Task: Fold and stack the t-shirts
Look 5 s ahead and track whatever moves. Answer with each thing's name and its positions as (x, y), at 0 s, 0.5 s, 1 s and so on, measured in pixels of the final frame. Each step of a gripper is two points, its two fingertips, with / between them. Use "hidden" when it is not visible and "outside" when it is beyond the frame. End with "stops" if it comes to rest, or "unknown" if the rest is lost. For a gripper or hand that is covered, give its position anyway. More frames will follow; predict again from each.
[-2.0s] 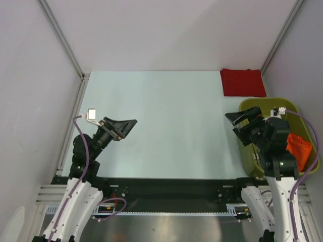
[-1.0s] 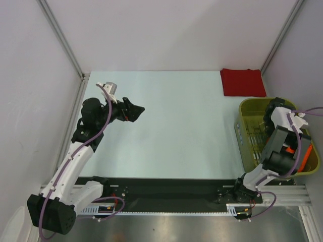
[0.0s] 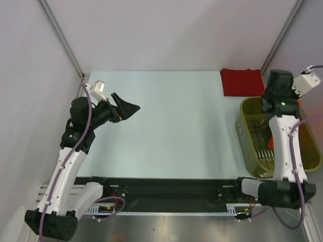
orange t-shirt: (285, 126) (230, 102) (157, 101) (141, 137) (142, 148) (142, 148) (142, 148) (142, 148) (145, 145) (147, 136) (151, 128)
robot's left gripper: (129, 109)/(139, 106) (133, 119)/(139, 116) (107, 113)/(117, 111) (104, 118)/(114, 113) (126, 136)/(133, 129) (133, 145)/(144, 140) (136, 135)/(149, 132) (138, 138)/(149, 137) (142, 135)/(142, 135) (127, 108)/(127, 108) (125, 87)/(125, 87)
robot's right gripper: (287, 98)/(287, 98) (211, 57)/(211, 57) (141, 76)/(141, 76) (188, 114)/(194, 117) (192, 143)/(202, 145) (186, 135)/(197, 137) (183, 136)/(193, 138) (183, 134)/(192, 137) (184, 134)/(184, 134) (190, 124)/(190, 124) (205, 138)/(207, 138)

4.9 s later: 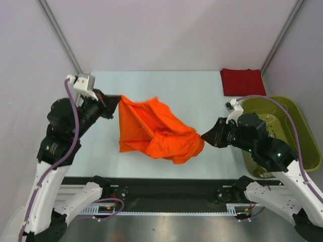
orange t-shirt: (156, 131) (135, 118) (152, 131) (143, 136) (159, 130) (166, 125) (170, 120) (167, 118) (165, 120) stops
robot's left gripper: (121, 95)/(121, 95) (144, 90)/(144, 90) (137, 98)/(137, 98) (122, 101)/(122, 101) (97, 112)/(97, 112) (126, 88)/(126, 88) (145, 87)/(145, 87) (112, 75)/(129, 76) (115, 133)/(129, 129) (125, 146)/(136, 139) (121, 137)/(135, 129)
robot's right gripper: (201, 136)/(202, 136) (184, 139)/(194, 139) (159, 122)/(164, 117) (164, 130)/(164, 130) (193, 107)/(193, 107) (205, 84)/(205, 84) (201, 87)/(201, 87) (197, 76)/(206, 79) (193, 124)/(201, 125) (189, 138)/(196, 140) (192, 140)/(192, 140)

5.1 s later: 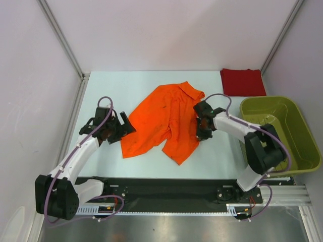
orange t-shirt: (165, 121) (166, 122) (166, 122) (166, 122) (166, 122) (167, 122) (169, 123) (169, 124) (169, 124) (170, 126) (170, 126)
robot's left gripper: (121, 138)/(135, 130) (121, 143)/(135, 135) (125, 152)/(136, 144) (127, 151)/(138, 143) (127, 151)/(138, 143) (126, 150)/(137, 142) (124, 150)/(136, 142) (128, 152)/(138, 144) stops
robot's right gripper: (199, 140)/(199, 140) (184, 130)/(191, 131) (193, 154)/(202, 156) (192, 152)/(196, 153) (193, 153)/(198, 155) (201, 160)/(201, 160) (183, 143)/(191, 146) (197, 166)/(198, 166) (191, 166)/(191, 166) (205, 166)/(205, 166) (184, 161)/(185, 161)

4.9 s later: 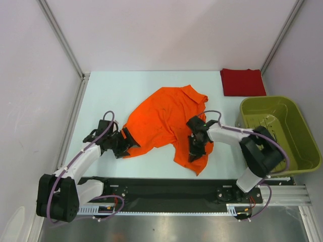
orange t-shirt: (171, 127) (169, 126) (169, 126) (169, 126) (169, 126) (169, 126) (168, 126) (162, 115) (177, 117) (186, 136) (172, 140)
robot's left gripper: (130, 154)/(139, 146) (124, 156)/(133, 148) (121, 158)/(128, 150) (123, 160)/(126, 154) (123, 155)/(123, 155) (122, 155)/(122, 155) (120, 155)/(120, 155) (115, 123)/(115, 123) (99, 85)/(99, 85) (76, 85)/(76, 85) (111, 96)/(111, 96)
robot's right gripper: (189, 161)/(191, 161) (173, 153)/(179, 153) (182, 152)/(194, 157) (184, 159)/(190, 166) (186, 168)/(190, 172) (184, 168)/(188, 172) (184, 171)/(184, 171) (194, 127)/(194, 127) (235, 80)/(235, 80) (279, 69)/(279, 69) (204, 70)/(204, 70)

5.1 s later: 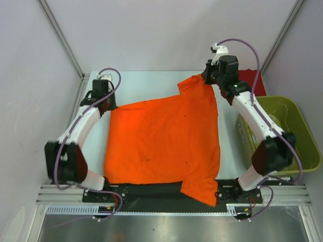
orange t-shirt: (169, 140) (171, 136) (171, 141) (171, 123) (174, 87) (157, 126) (172, 141) (172, 131) (172, 132) (171, 138) (171, 139)
robot's left gripper: (113, 105)/(113, 105) (120, 106)/(120, 106) (118, 114)/(118, 114) (110, 86)/(110, 86) (74, 57)/(74, 57) (12, 65)/(12, 65) (113, 89)/(113, 89) (120, 100)/(120, 100) (121, 100)/(121, 100) (119, 112)/(119, 112) (118, 119)/(118, 119)
robot's right gripper: (203, 74)/(203, 74) (200, 86)/(200, 86) (208, 103)/(208, 103) (217, 75)/(217, 75) (254, 47)/(254, 47) (295, 57)/(295, 57) (220, 57)/(220, 57) (207, 80)/(207, 80) (207, 87)/(207, 87) (217, 105)/(217, 105) (217, 115)/(217, 115)

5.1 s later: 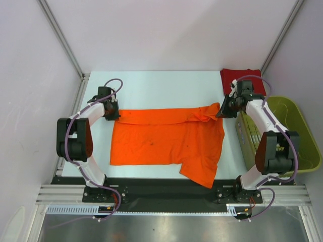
robot's left gripper: (118, 119)/(118, 119) (110, 125)/(119, 123) (125, 115)/(130, 113) (127, 113)/(132, 110) (125, 113)/(130, 110) (125, 113)/(129, 111) (112, 111)/(120, 108) (107, 159)/(113, 153) (108, 164)/(112, 159) stops
robot's right gripper: (217, 116)/(217, 116) (219, 121)/(227, 123) (206, 103)/(214, 106) (215, 107)/(223, 108) (216, 105)/(224, 107) (224, 107)/(224, 107) (219, 97)/(230, 98) (189, 135)/(201, 134) (200, 150)/(213, 151) (211, 161)/(220, 165) (210, 173)/(218, 177)

